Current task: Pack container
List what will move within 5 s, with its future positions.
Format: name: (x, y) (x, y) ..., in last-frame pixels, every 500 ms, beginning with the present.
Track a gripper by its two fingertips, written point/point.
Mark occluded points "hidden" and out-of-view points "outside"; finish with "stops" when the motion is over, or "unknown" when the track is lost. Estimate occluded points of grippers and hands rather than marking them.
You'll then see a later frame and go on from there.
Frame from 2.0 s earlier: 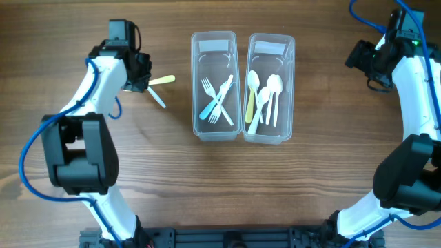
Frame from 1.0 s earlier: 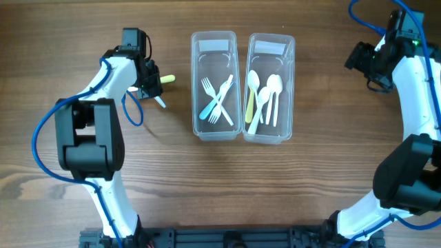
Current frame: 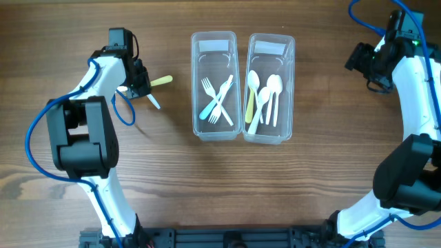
yellow plastic fork: (147, 85) (147, 82) (147, 79) (147, 76) (193, 72) (209, 113) stops
robot's left gripper: (148, 89)/(147, 84) (151, 78)/(151, 78) (151, 79)/(151, 79) (145, 73)/(145, 73) (190, 64)/(190, 64) (191, 75)/(206, 75) (130, 79)/(136, 71) (136, 81)/(142, 71) (138, 82)/(145, 73) (138, 80)/(142, 77) (139, 83)/(140, 82)

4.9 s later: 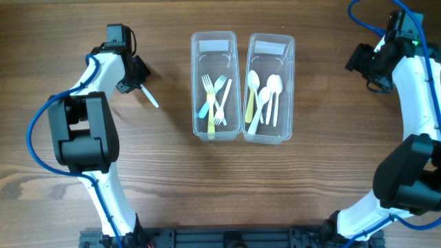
white plastic fork: (143, 87) (143, 92) (182, 90) (200, 97) (218, 105) stops
robot's left gripper: (138, 82)/(140, 81) (140, 84)/(140, 84) (183, 75)/(183, 75) (213, 80)/(231, 84) (169, 51)/(169, 51) (174, 65)/(174, 65) (187, 65)/(187, 65) (138, 68)/(141, 67) (76, 40)/(82, 38) (62, 54)/(104, 42) (62, 54)/(104, 42)
robot's right gripper: (351, 64)/(373, 76) (351, 64)/(373, 76) (351, 64)/(373, 76) (350, 64)/(373, 76) (353, 64)/(353, 64) (302, 66)/(302, 66) (287, 62)/(287, 63) (327, 46)/(327, 46) (386, 28)/(386, 28) (355, 45)/(404, 41) (354, 44)/(402, 41)

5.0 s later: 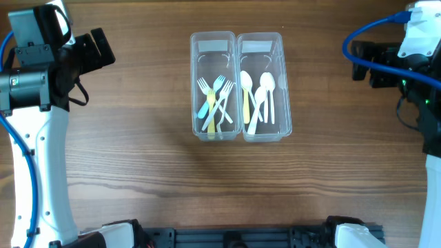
robot's left gripper: (62, 54)/(104, 42) (62, 54)/(104, 42) (62, 55)/(104, 42) (63, 54)/(104, 42) (63, 54)/(104, 42) (63, 54)/(104, 42) (60, 57)/(103, 45) (59, 119)/(104, 108) (107, 133)/(140, 127) (112, 137)/(143, 130) (112, 137)/(143, 130)
robot's right gripper: (354, 44)/(402, 41) (359, 67)/(412, 64) (326, 120)/(364, 120) (321, 127)/(356, 127) (319, 128)/(352, 128) stops

